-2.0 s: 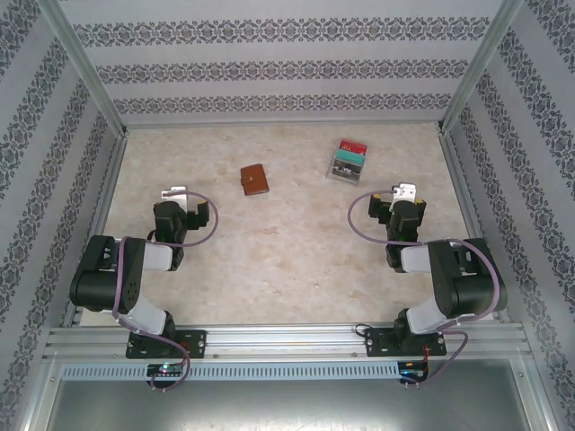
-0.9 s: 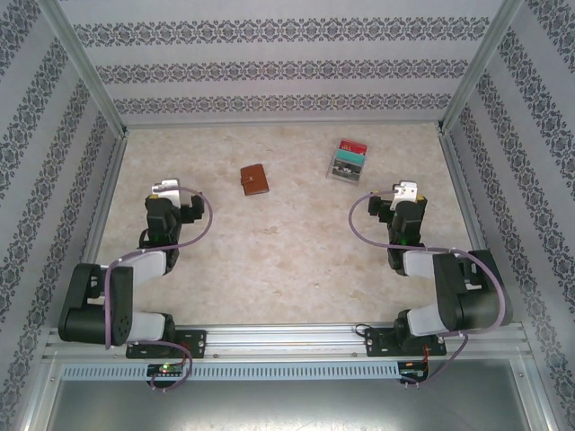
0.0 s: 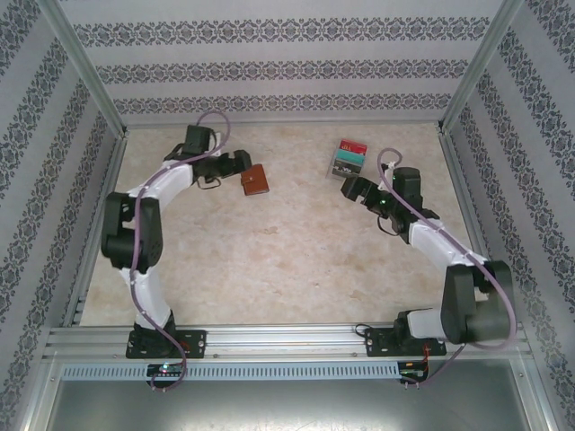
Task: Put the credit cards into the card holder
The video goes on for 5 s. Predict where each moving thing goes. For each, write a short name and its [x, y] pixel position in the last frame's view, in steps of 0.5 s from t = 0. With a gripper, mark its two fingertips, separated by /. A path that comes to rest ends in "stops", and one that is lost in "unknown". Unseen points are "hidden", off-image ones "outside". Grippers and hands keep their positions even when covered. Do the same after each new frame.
brown leather card holder: [254, 180] [254, 180] [259, 217] [259, 239] [262, 237] [275, 231] [291, 226] [299, 229] [303, 233] [310, 235] [313, 236]
robot's left gripper: [224, 173]/[248, 165] [254, 168]/[275, 160] [254, 207]/[274, 194] [230, 208]/[247, 188] [201, 210]/[219, 188] [232, 204]/[252, 191] [295, 186]/[311, 183] [299, 208]/[312, 206] [288, 229]/[302, 226] [292, 245]/[305, 242] [293, 234]/[306, 230]
robot's right gripper: [345, 185]/[366, 196] [327, 189]/[345, 202] [311, 202]/[329, 212] [277, 224]/[284, 226] [252, 251]/[259, 251] [288, 240]/[296, 241] [306, 240]/[310, 240] [296, 242]/[301, 243] [312, 234]/[318, 236] [318, 230]/[324, 233] [323, 228]/[329, 231]

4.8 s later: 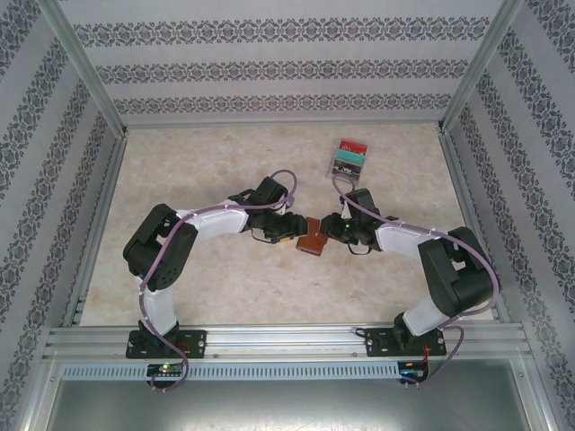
robot's left gripper: [293, 237]/[306, 234] [296, 236]/[309, 232] [299, 235]/[312, 231] [302, 237]/[309, 234] [306, 237]/[306, 237] [301, 237]/[310, 233] [306, 237]/[313, 234] [310, 235]/[316, 231] stops

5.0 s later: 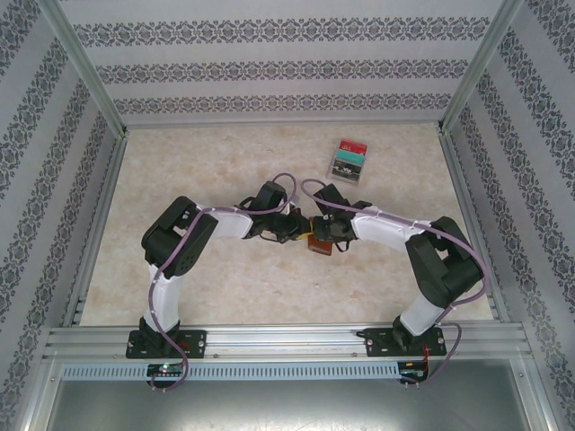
brown leather card holder: [321, 235] [319, 235] [316, 238] [310, 243] [306, 245] [303, 246] stops
clear plastic stand with cards: [347, 162] [347, 162] [347, 162] [347, 162] [347, 162] [347, 162] [347, 162] [347, 162] [347, 162] [337, 166] [327, 169]
black VIP credit card: [346, 170] [346, 170] [346, 170] [346, 170] [346, 170] [346, 170] [346, 170] [346, 170] [346, 170] [331, 171] [318, 171]
robot's left gripper: [312, 232]/[312, 232] [311, 231]/[311, 231] [308, 233]/[310, 232] [300, 241]/[301, 240] [295, 243]/[296, 242] [286, 248]/[295, 244] [281, 233]/[298, 227] [276, 210]/[299, 205] [273, 212]/[297, 206] stops
robot's right gripper: [322, 234]/[327, 234] [338, 239]/[344, 239] [338, 243]/[344, 244] [336, 246]/[342, 246] [333, 246]/[341, 245] [330, 232]/[341, 233] [352, 172]/[370, 179] [358, 130]/[377, 141] [349, 130]/[365, 142] [341, 153]/[356, 164] [331, 157]/[345, 163]

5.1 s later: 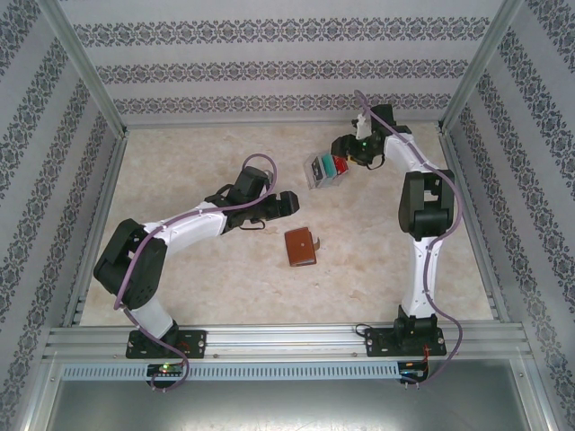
clear plastic stand with cards: [326, 170] [326, 170] [327, 169] [326, 183] [324, 197] [323, 203] stops
black VIP credit card: [317, 171] [317, 171] [318, 170] [316, 184] [314, 198] [312, 204] stops
robot's left gripper: [271, 211]/[295, 205] [271, 211]/[295, 205] [272, 212]/[295, 205] [272, 212]/[295, 206] [271, 217]/[294, 210] [270, 216]/[294, 209] [255, 213]/[280, 203] [244, 215]/[270, 204] [236, 214]/[262, 202] stops
robot's right gripper: [332, 154]/[345, 159] [338, 159]/[348, 163] [338, 161]/[345, 163] [334, 174]/[339, 175] [333, 198]/[339, 199] [336, 185]/[351, 187] [310, 197]/[323, 195] [311, 202]/[323, 199] [312, 202]/[324, 197] [316, 199]/[324, 195] [318, 199]/[323, 196]

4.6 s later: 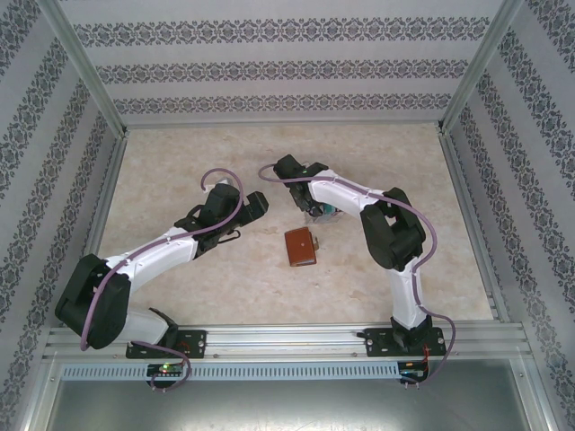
black VIP credit card: [314, 206] [316, 206] [318, 206] [320, 205] [319, 199] [321, 193] [314, 184] [306, 177] [307, 173] [307, 170] [308, 168]
robot's left gripper: [236, 214]/[261, 202] [236, 215]/[261, 202] [236, 216]/[261, 203] [236, 217]/[262, 204] [253, 216]/[274, 205] [281, 195]/[298, 185] [293, 196]/[305, 182] [306, 173]/[308, 167] [306, 167]/[306, 167] [306, 164]/[306, 163] [305, 163]/[305, 160]
robot's right gripper: [316, 200]/[323, 196] [319, 198]/[324, 196] [320, 198]/[323, 196] [321, 195]/[322, 194] [319, 186]/[319, 186] [333, 185]/[333, 185] [323, 177]/[323, 177] [315, 170]/[315, 170] [316, 169]/[318, 173] [304, 171]/[307, 176] [307, 170]/[309, 173]

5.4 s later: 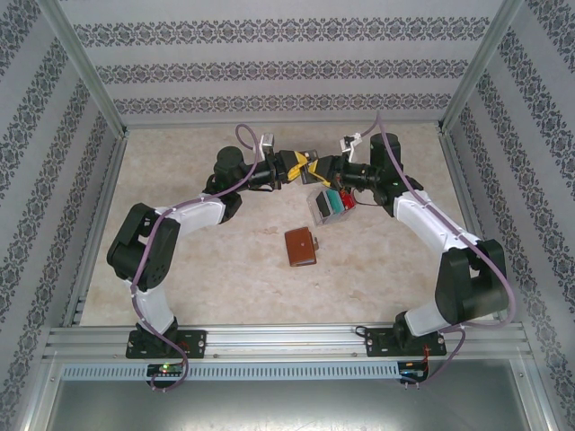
robot's right gripper: [310, 170]/[313, 173] [312, 168]/[315, 172] [316, 167]/[319, 170] [318, 166]/[320, 170] [319, 166]/[322, 170] [321, 166]/[323, 169] [324, 166]/[326, 169] [326, 166]/[328, 168] [330, 168]/[330, 169] [329, 168]/[329, 168] [322, 170]/[323, 172]

